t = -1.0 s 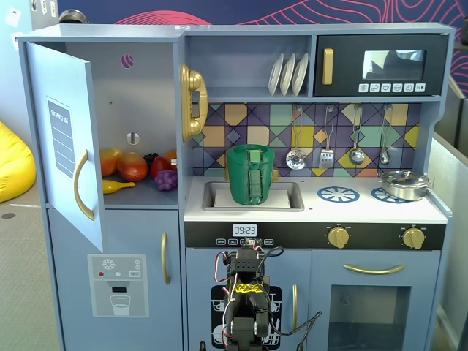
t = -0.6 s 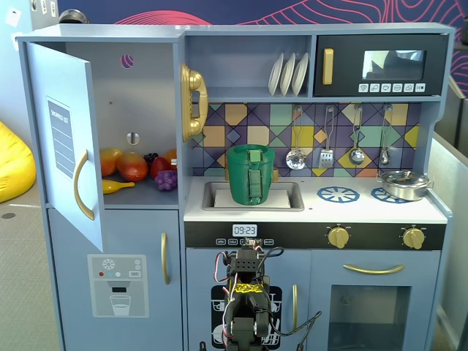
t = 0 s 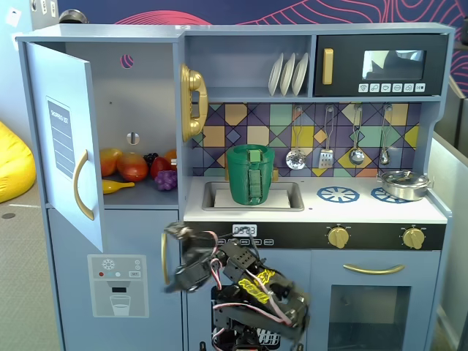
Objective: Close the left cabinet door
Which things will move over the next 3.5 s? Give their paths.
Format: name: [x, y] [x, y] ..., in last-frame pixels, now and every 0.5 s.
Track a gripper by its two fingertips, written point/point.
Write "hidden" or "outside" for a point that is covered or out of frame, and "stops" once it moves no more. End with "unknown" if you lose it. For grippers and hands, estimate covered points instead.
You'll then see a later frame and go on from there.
blue cabinet door with shopping list: [67, 138] [67, 138] [68, 138] [77, 135] [102, 124] stops
black robot gripper: [167, 286]/[163, 291] [81, 260]/[80, 272] [40, 238]/[38, 249] [51, 220]/[47, 231] [121, 182]/[114, 190] [148, 216]/[142, 223] [215, 260]/[210, 263] [250, 284]/[246, 284]

